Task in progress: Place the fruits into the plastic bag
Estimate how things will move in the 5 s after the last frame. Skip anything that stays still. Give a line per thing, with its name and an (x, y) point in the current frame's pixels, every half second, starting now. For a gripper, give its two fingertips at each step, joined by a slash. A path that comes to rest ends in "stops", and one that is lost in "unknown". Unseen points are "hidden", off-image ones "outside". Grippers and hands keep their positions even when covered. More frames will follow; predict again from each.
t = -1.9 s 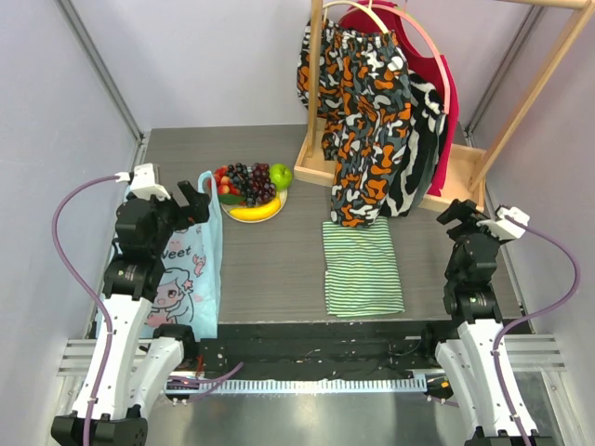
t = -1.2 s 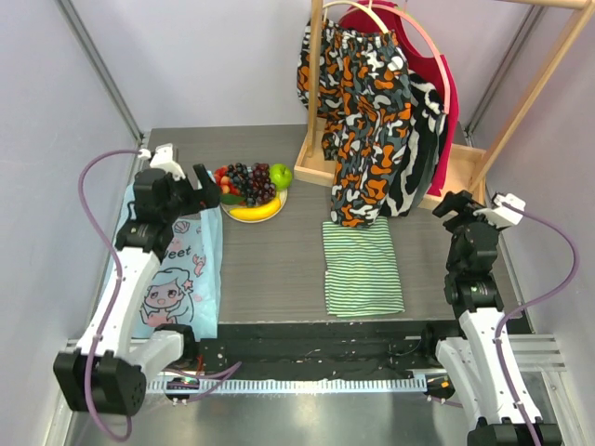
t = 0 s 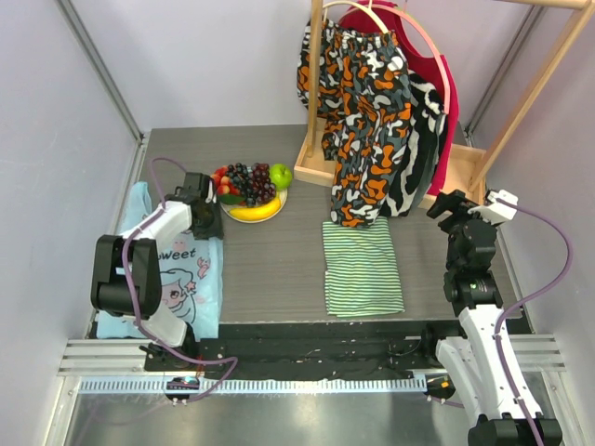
light blue plastic bag: (168, 262) (165, 257) (175, 233) (199, 238) (204, 239) (207, 240) (210, 242) (216, 245) (226, 245) (227, 258) (232, 259)
robot's left gripper: (212, 238)/(221, 236) (193, 222)/(193, 222) (196, 200)/(197, 200) (219, 218)/(220, 218) (227, 223)/(227, 224) (232, 226)/(233, 227) (225, 221)/(252, 239) (187, 199)/(219, 214) (199, 197)/(230, 190) (212, 208)/(233, 200) (239, 209)/(241, 209)
robot's right gripper: (442, 193)/(469, 208) (440, 194)/(468, 208) (416, 182)/(439, 190) (306, 190)/(325, 185) (241, 183)/(255, 184) (221, 191)/(231, 195) (215, 189)/(215, 189) (226, 189)/(226, 189) (233, 209)/(233, 209) (233, 226)/(233, 226) (238, 225)/(238, 225)

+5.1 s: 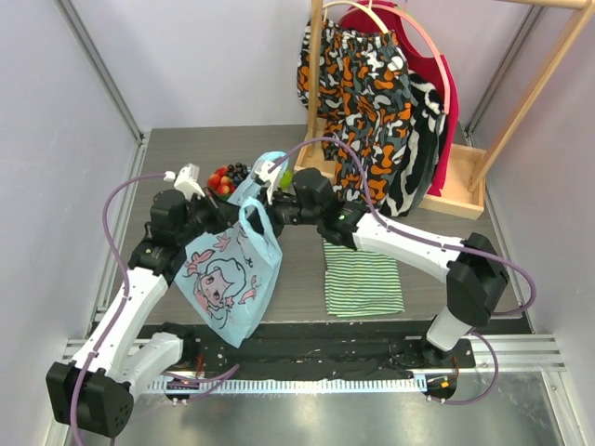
light blue plastic bag: (232, 259) (246, 228) (250, 235) (253, 234) (256, 235) (278, 228) (302, 222) (312, 226) (312, 227) (316, 224) (318, 219)
robot's left gripper: (243, 208)/(244, 208) (249, 193)/(249, 193) (249, 202)/(250, 203) (249, 204)/(249, 205) (251, 207)/(252, 207) (247, 205)/(248, 205) (276, 191)/(276, 192) (278, 190)/(279, 190) (259, 208)/(265, 207) (250, 189)/(277, 195) (211, 156)/(237, 150)
robot's right gripper: (242, 227)/(243, 225) (269, 218)/(287, 201) (256, 208)/(276, 203) (263, 193)/(282, 192) (258, 194)/(266, 194) (308, 174)/(308, 174) (366, 165)/(366, 164) (355, 162)/(355, 162) (362, 173)/(362, 173) (359, 162)/(359, 162) (362, 155)/(362, 155)

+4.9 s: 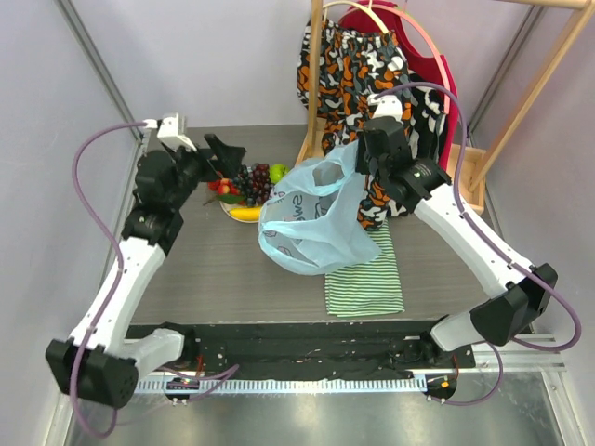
black grape bunch: (242, 181) (242, 181) (242, 181) (242, 181) (242, 181) (243, 181) (238, 173) (236, 166) (234, 152) (234, 137) (264, 185)
robot's left gripper: (215, 151)/(245, 149) (217, 158)/(234, 152) (223, 166)/(234, 161) (226, 165)/(235, 161) (229, 165)/(233, 163) (231, 164)/(232, 163) (227, 150)/(229, 149) (229, 145)/(230, 144) (227, 132)/(228, 132) (226, 115)/(227, 114) (266, 153)/(267, 153)
robot's right gripper: (362, 154)/(362, 154) (358, 156)/(359, 156) (353, 159)/(354, 159) (353, 159)/(353, 159) stops

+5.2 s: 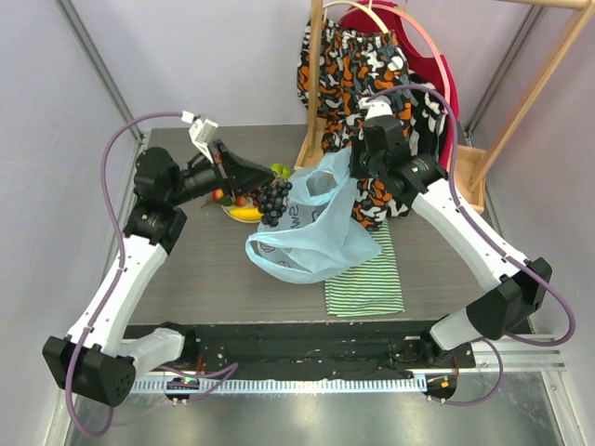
black grape bunch: (273, 202) (305, 222) hidden hidden hidden hidden hidden hidden hidden hidden hidden
robot's left gripper: (272, 171)/(272, 172) (300, 205)/(300, 206) (329, 226)/(330, 227) (330, 220)/(342, 227) (322, 214)/(339, 227) (280, 194)/(303, 212) (226, 177)/(253, 181) (213, 153)/(234, 149) (232, 169)/(245, 167) (247, 169)/(256, 168) (245, 173)/(254, 172)

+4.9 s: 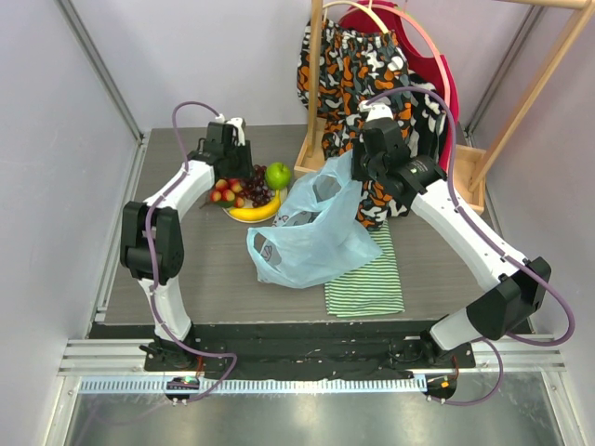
red grape bunch: (256, 186) (256, 186) (256, 186) (256, 185) (250, 182) (248, 173) (256, 168) (263, 194) (280, 210) (304, 226) (320, 232)
robot's left gripper: (245, 173)/(254, 172) (243, 174)/(251, 174) (246, 176)/(250, 176) (250, 176)/(251, 176) (249, 164)/(250, 164) (246, 154)/(247, 154) (263, 144)/(263, 144) (264, 173)/(265, 174) (274, 195)/(274, 196) (307, 217)/(308, 217) (329, 229)/(329, 230)

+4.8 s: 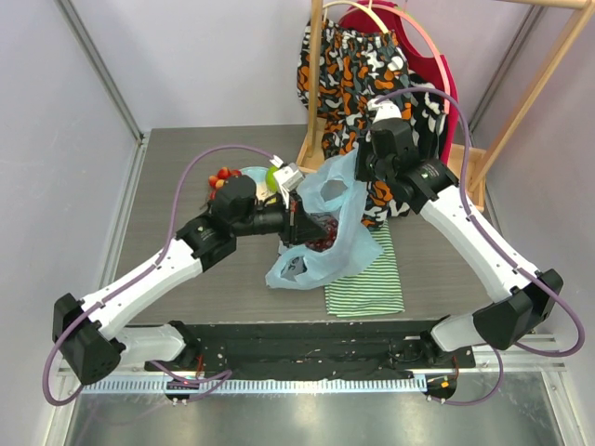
robot's left gripper: (327, 231)/(327, 232) (329, 217)/(329, 218) (338, 217)/(339, 218) (330, 212)/(346, 225) (320, 205)/(335, 225) (251, 173)/(275, 186) (205, 178)/(229, 177) (202, 188)/(220, 187) (204, 192)/(221, 191) (205, 195)/(222, 193) (207, 198)/(223, 195)

